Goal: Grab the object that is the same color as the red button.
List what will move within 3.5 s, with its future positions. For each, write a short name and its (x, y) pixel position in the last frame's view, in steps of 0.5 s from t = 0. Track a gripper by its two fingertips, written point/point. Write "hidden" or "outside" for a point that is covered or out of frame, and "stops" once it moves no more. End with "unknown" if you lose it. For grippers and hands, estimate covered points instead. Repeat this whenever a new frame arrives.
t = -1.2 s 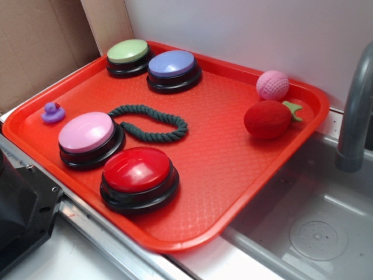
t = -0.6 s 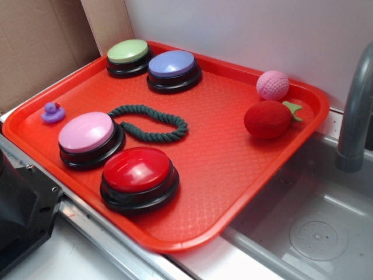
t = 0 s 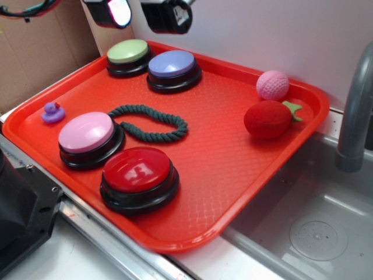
red plush strawberry: (269, 119) (269, 119) (269, 119) (269, 117) (266, 110) (263, 102) (216, 60) (158, 21)
robot's right gripper: (133, 32)/(178, 35) (189, 54)/(237, 60) (230, 107)/(275, 118) (250, 113)/(292, 124) (276, 129)/(314, 145) (270, 126)/(297, 137) (209, 66)/(235, 72) (156, 29)/(180, 30)

